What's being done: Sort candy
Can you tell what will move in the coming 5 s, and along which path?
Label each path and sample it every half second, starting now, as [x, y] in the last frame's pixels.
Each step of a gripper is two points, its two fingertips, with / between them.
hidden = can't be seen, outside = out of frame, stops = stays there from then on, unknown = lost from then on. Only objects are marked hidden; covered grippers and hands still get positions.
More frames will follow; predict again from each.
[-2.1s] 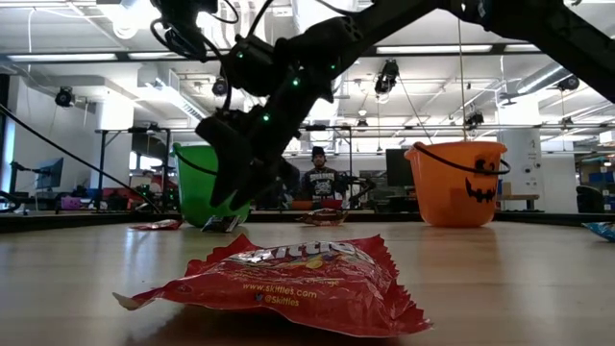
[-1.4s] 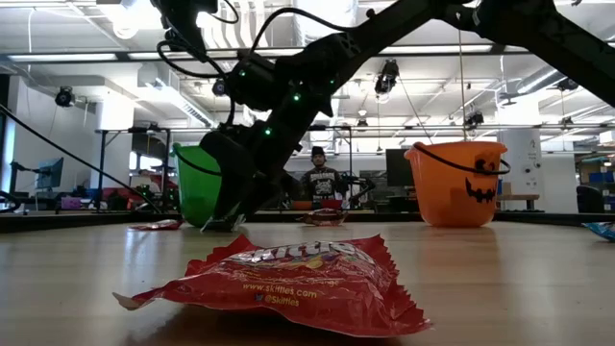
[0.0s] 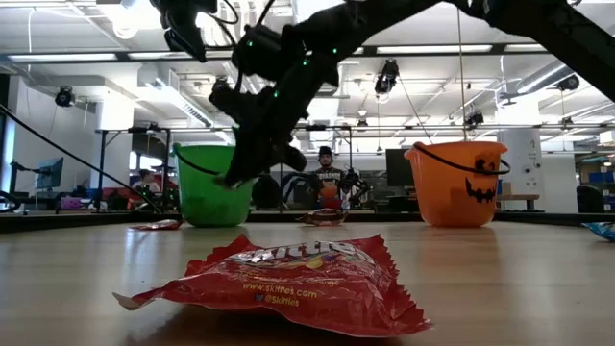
dark wrapped candy bar: [225, 180] [241, 115] [257, 50] [271, 19] [285, 5] hidden hidden hidden hidden hidden hidden
robot's left gripper: [204, 61]/[203, 55] [212, 47]/[210, 37] [230, 23]/outside [251, 23]/outside [284, 12]/outside [295, 16]/outside [297, 6]/outside outside [295, 2]/outside [296, 8]/outside [290, 3]/[290, 2]
robot's right gripper: [231, 182]/[231, 183] [248, 124]/[249, 124] [268, 54]/[269, 54] [285, 26]/[286, 27] [304, 8]/[305, 8] stops

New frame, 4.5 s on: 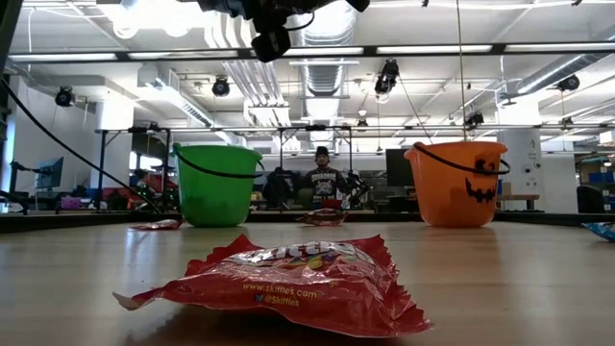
dark wrapped candy bar: hidden hidden [306, 7] [316, 9] [366, 3] hidden hidden [410, 12] hidden hidden hidden
robot's left gripper: [296, 8]/outside [290, 3]/[290, 2] [288, 5]/[288, 4] [291, 10]/[290, 9] [333, 8]/[333, 7] outside [383, 2]/[383, 1] [387, 4]/[387, 3] outside stops
robot's right gripper: [307, 11]/[307, 11] [307, 12]/[307, 12] outside outside/[371, 2] [414, 0]/[418, 8] [427, 5]/[430, 12] outside outside outside outside outside

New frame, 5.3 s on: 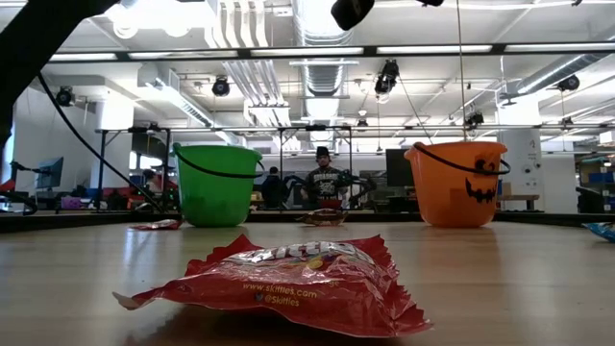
robot's left gripper: outside outside [357, 15]/outside [344, 22]/[336, 2] [337, 20]/outside [337, 20]/outside [336, 20]/outside [328, 24]/[320, 5] [295, 49]/[287, 36] [275, 8]/outside outside

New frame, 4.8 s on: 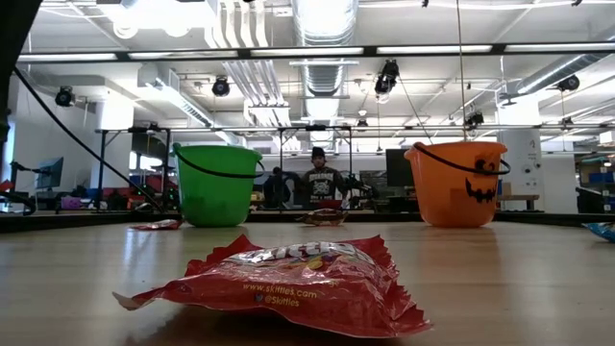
robot's right gripper: outside outside [355, 7]/[355, 17] [357, 19]/[352, 31] [364, 84]/[352, 102] [292, 31]/[283, 81] [275, 56]/[274, 99] [296, 133]/[292, 164] [307, 184]/[303, 208] [324, 200]/[314, 225] [327, 288]/[317, 297]

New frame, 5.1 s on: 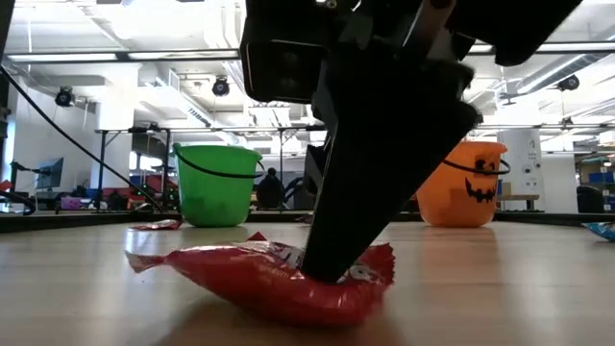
red Skittles packet: [283, 278] [354, 204] [381, 116] [395, 117] [418, 113] [436, 115] [447, 124] [456, 133] [458, 137] [463, 147] [464, 149]
robot's right gripper: [331, 293]/[324, 299] [371, 197]/[371, 198] [392, 116]/[392, 117] [400, 119]/[400, 119] [423, 109]/[423, 110] [443, 111]/[443, 111] [456, 115]/[457, 115] [461, 129]/[461, 129] [462, 132]/[462, 132] [467, 142]/[467, 142] [467, 141]/[468, 141]

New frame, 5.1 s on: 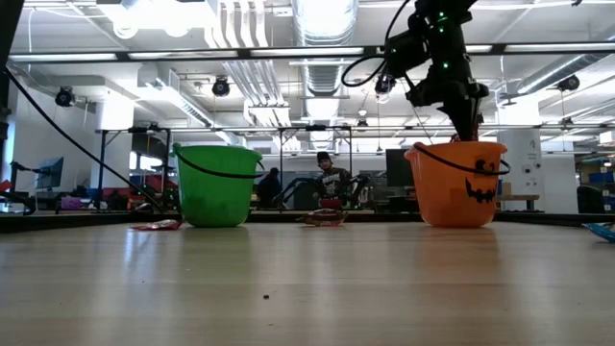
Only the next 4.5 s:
red Skittles packet: [464, 149] [465, 149] [472, 142] [472, 141] [477, 145] hidden hidden hidden hidden hidden
robot's right gripper: [467, 141]/[468, 141] [466, 141]/[466, 141] [476, 139]/[476, 139] [475, 138]/[475, 138] [481, 142]/[481, 142] [476, 141]/[477, 140] [460, 118]/[461, 118] [395, 98]/[397, 100] [383, 87]/[387, 92] [385, 88]/[385, 88]

